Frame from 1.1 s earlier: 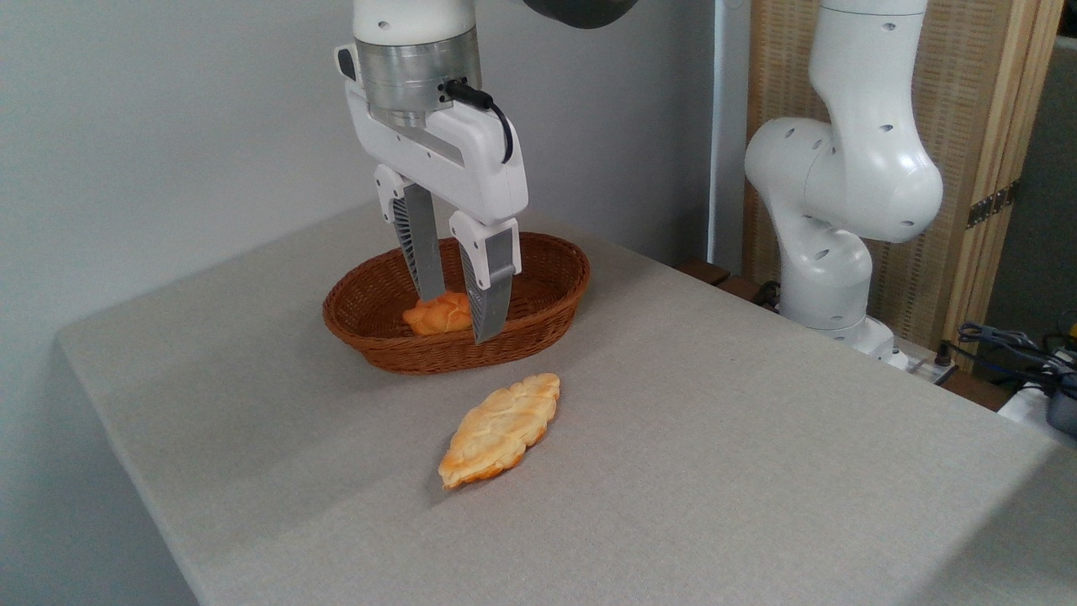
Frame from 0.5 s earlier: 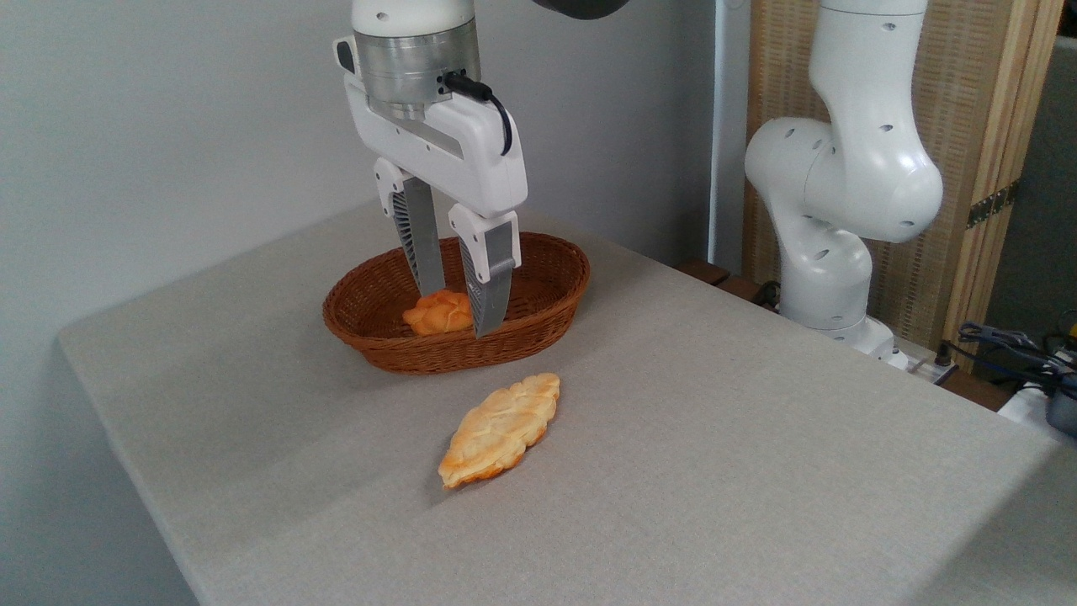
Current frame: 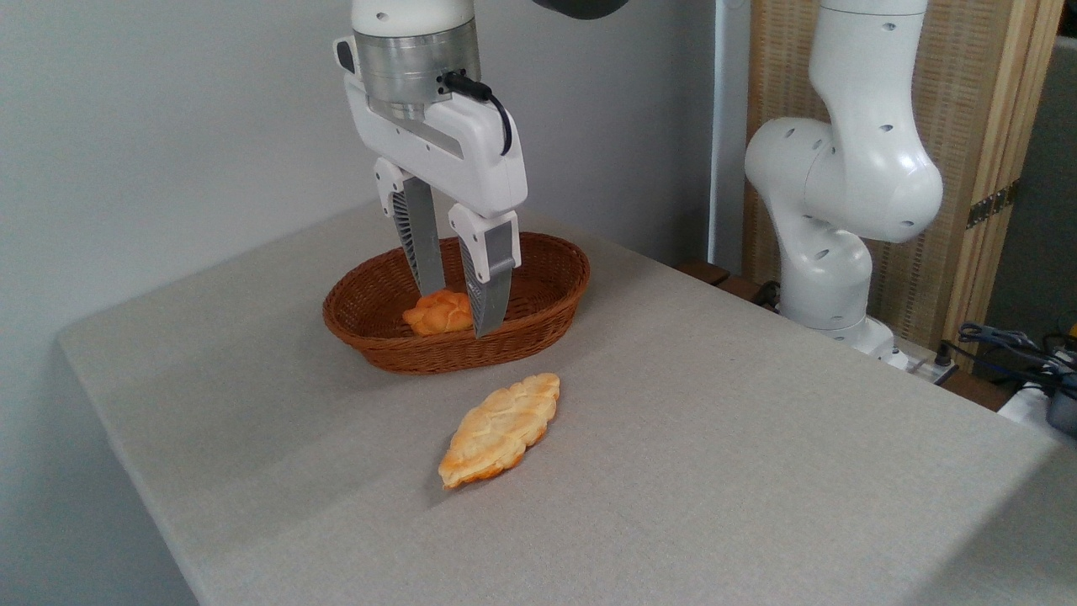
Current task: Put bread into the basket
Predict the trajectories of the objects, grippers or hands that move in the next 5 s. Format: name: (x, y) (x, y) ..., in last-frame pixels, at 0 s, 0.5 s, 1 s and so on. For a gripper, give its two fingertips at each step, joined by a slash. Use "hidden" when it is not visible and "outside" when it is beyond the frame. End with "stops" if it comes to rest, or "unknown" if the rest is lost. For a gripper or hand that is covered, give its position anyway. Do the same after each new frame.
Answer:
robot gripper: (429, 296)/(481, 337) (429, 296)/(481, 337) (436, 293)/(490, 333) (440, 292)/(494, 332) (443, 292)/(497, 332) (453, 314)/(507, 355) (470, 371)/(525, 412) (471, 405)/(526, 446) (468, 413)/(521, 452) (468, 414)/(518, 452) (470, 417)/(510, 446)

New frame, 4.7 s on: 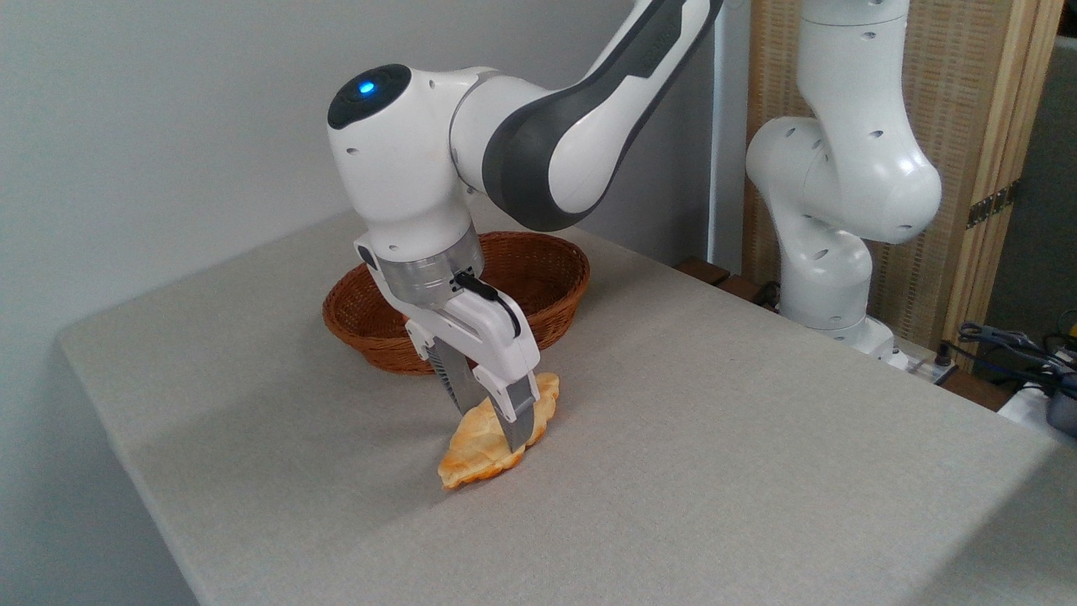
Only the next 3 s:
leaf-shaped golden bread: (500, 431) (495, 431) (444, 335) (455, 297) (467, 277) (476, 281) (476, 281)
robot gripper: (468, 414)/(517, 451) (471, 419)/(505, 443) (424, 322)/(454, 345) (437, 289)/(461, 310) (444, 268)/(467, 291) (436, 262)/(465, 291) (424, 256)/(456, 288)

